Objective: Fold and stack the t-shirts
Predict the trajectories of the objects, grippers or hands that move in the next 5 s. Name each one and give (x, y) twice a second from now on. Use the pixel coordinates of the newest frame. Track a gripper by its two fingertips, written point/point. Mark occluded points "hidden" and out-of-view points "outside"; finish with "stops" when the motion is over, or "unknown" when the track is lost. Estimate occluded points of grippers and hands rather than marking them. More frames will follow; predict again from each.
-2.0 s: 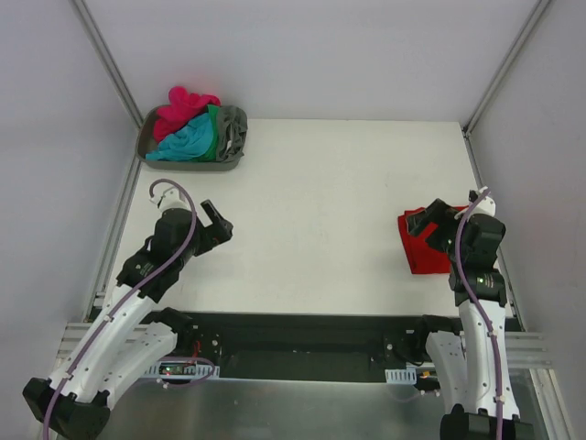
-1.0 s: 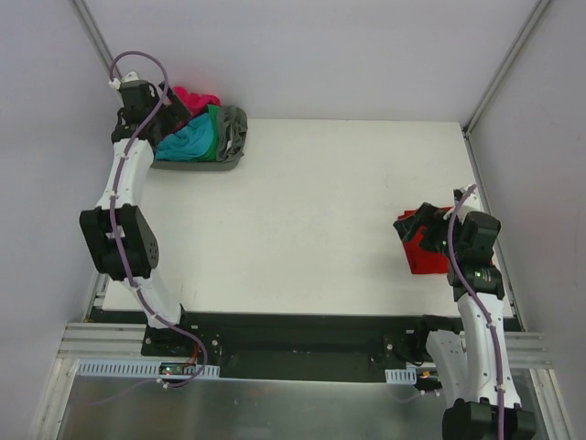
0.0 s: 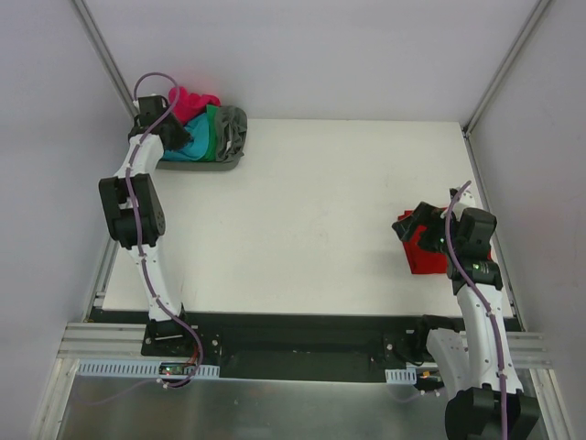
teal t-shirt: (186, 140) (178, 128) (208, 127) (286, 175) (289, 223) (289, 223) (290, 221) (290, 217) (298, 212) (309, 239) (333, 267)
robot's left gripper: (188, 140)/(192, 137) (172, 107)/(175, 106) (180, 82)/(183, 80) (236, 158)/(261, 157) (229, 229)/(256, 220) (225, 257)/(248, 248) (237, 239)/(245, 236) (232, 221)/(233, 221) (189, 187)/(189, 187) (192, 191)/(193, 192) (202, 200)/(234, 189)
robot's right gripper: (395, 224)/(419, 232) (395, 225)/(419, 232) (393, 225)/(417, 232) (393, 224)/(418, 232) (368, 237)/(392, 242) (333, 218)/(359, 218) (324, 215)/(346, 212) (338, 211)/(338, 211) (381, 184)/(381, 184) (409, 198)/(409, 198) (383, 190)/(414, 192)

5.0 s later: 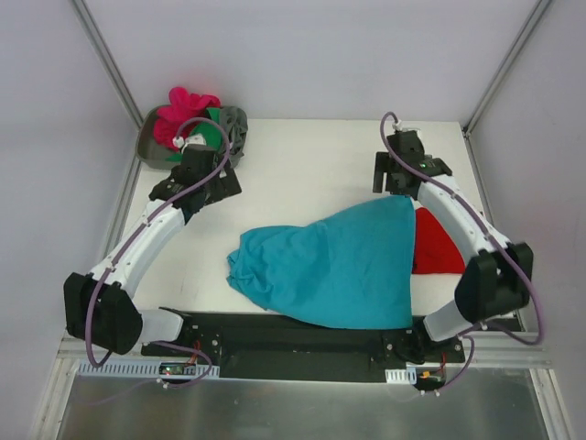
teal t-shirt: (333, 267) (333, 268) (333, 268) (333, 267) (320, 253) (300, 218) (285, 233) (287, 245) stops
robot's left gripper: (203, 196)/(235, 186) (211, 233)/(241, 223) (239, 247)/(261, 239) (256, 244)/(257, 244) (241, 208)/(242, 208) (184, 176)/(185, 176) (209, 166)/(213, 165) (198, 209)/(228, 196) (193, 278)/(207, 265) (206, 279)/(210, 275) (208, 275)/(208, 274)
robot's right gripper: (383, 187)/(413, 189) (384, 219)/(416, 225) (383, 263)/(412, 272) (385, 268)/(406, 277) (392, 242)/(392, 242) (419, 197)/(419, 197) (383, 201)/(389, 203) (378, 201)/(407, 210) (380, 221)/(408, 230) (380, 228)/(408, 238) (379, 245)/(407, 255)

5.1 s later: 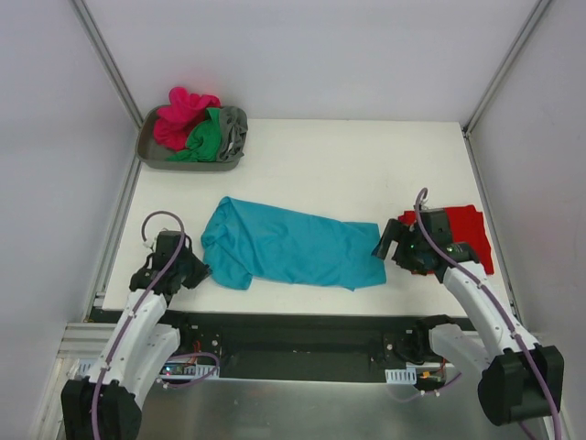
teal t-shirt: (287, 247) (288, 245) (286, 244) (282, 243) (282, 243) (282, 243) (283, 239) (287, 231) (295, 214) (276, 233) (286, 228)
robot's left gripper: (209, 271)/(210, 270) (208, 248)/(209, 247) (201, 237)/(201, 236) (199, 233)/(199, 233) (199, 232)/(199, 231) (199, 232)/(199, 231) (199, 230)/(199, 230) (187, 191)/(188, 190) (130, 153)/(130, 152) (108, 116)/(108, 116) (229, 129)/(229, 128)
robot's right gripper: (373, 254)/(400, 264) (344, 277)/(369, 285) (353, 270)/(380, 278) (365, 276)/(384, 282) (367, 277)/(377, 280) (370, 276)/(374, 277) (370, 255)/(370, 255) (393, 195)/(393, 195) (465, 174)/(465, 174) (471, 170)/(471, 170) (400, 167)/(400, 167)

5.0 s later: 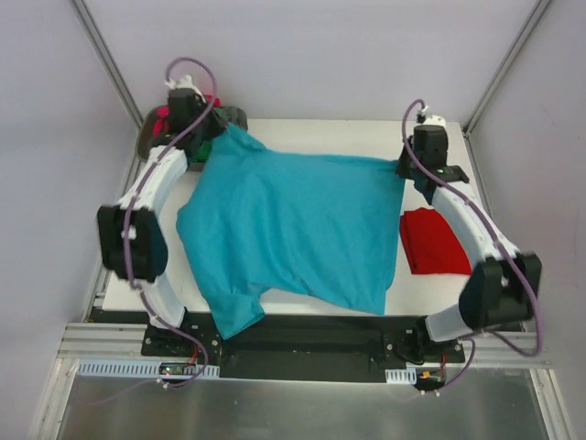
teal t-shirt: (286, 227) (292, 235) (293, 233) (294, 232) (294, 241) (294, 246) (293, 250) (293, 252) (292, 251) (283, 244) (285, 237)
robot's left gripper: (226, 122)/(226, 122) (242, 155)/(243, 154) (234, 158)/(235, 157) (233, 156)/(234, 155) (228, 193)/(228, 192) (223, 226)/(224, 225) (225, 247)/(233, 241) (218, 234)/(244, 217) (233, 223)/(258, 209) (227, 205)/(250, 190) (224, 221)/(251, 207)
robot's right gripper: (402, 164)/(402, 164) (386, 169)/(386, 169) (387, 165)/(387, 165) (392, 166)/(392, 166) (393, 173)/(393, 173) (392, 184)/(392, 184) (392, 198)/(396, 199) (367, 188)/(392, 195) (347, 206)/(372, 211) (356, 210)/(381, 216) (356, 204)/(383, 207)

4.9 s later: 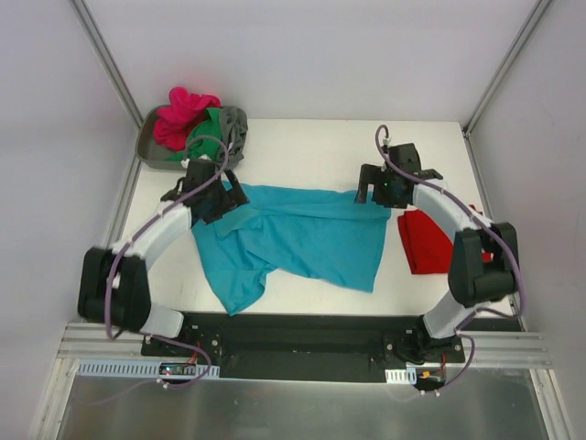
robot's left gripper: (222, 214)/(248, 200) (216, 297)/(239, 281) (222, 318)/(235, 309) (233, 309)/(234, 308) (231, 300)/(232, 300) (218, 291)/(219, 291) (205, 286)/(206, 285) (216, 254)/(216, 253) (231, 214)/(231, 213) (231, 198)/(232, 198) (226, 200)/(246, 188)
robot's right gripper: (357, 201)/(384, 205) (360, 247)/(387, 249) (359, 248)/(387, 250) (356, 275)/(384, 274) (358, 289)/(374, 290) (377, 290)/(377, 290) (376, 292)/(376, 292) (370, 292)/(371, 292) (376, 263)/(376, 263) (378, 251)/(379, 251) (381, 241)/(389, 244)

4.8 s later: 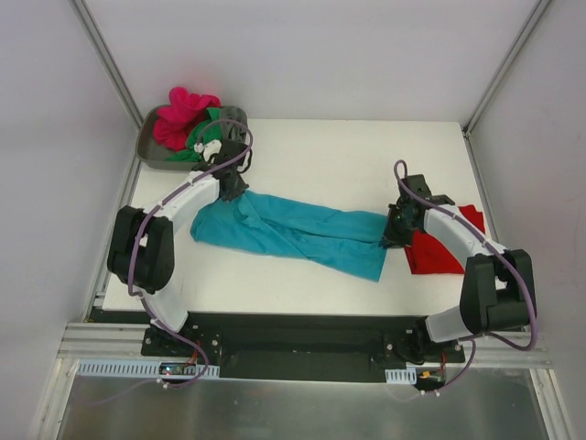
teal t-shirt: (289, 233) (291, 233) (291, 233) (291, 233) (291, 233) (291, 233) (304, 230) (314, 227) (313, 216) stops
robot's left gripper: (235, 194)/(235, 193) (225, 201)/(252, 186) (234, 227)/(261, 212) (248, 214)/(274, 200) (260, 196)/(286, 186) (243, 211)/(272, 203) (271, 198)/(298, 191) (317, 167)/(341, 159) (315, 158)/(337, 148) (284, 163)/(311, 159) (220, 259)/(248, 246)
robot's right gripper: (381, 244)/(384, 246) (374, 226)/(402, 233) (334, 242)/(358, 241) (337, 248)/(363, 248) (345, 245)/(372, 244) (339, 224)/(365, 223) (338, 247)/(364, 248) (299, 292)/(323, 288) (310, 270)/(337, 262) (307, 273)/(332, 264) (282, 276)/(299, 265)

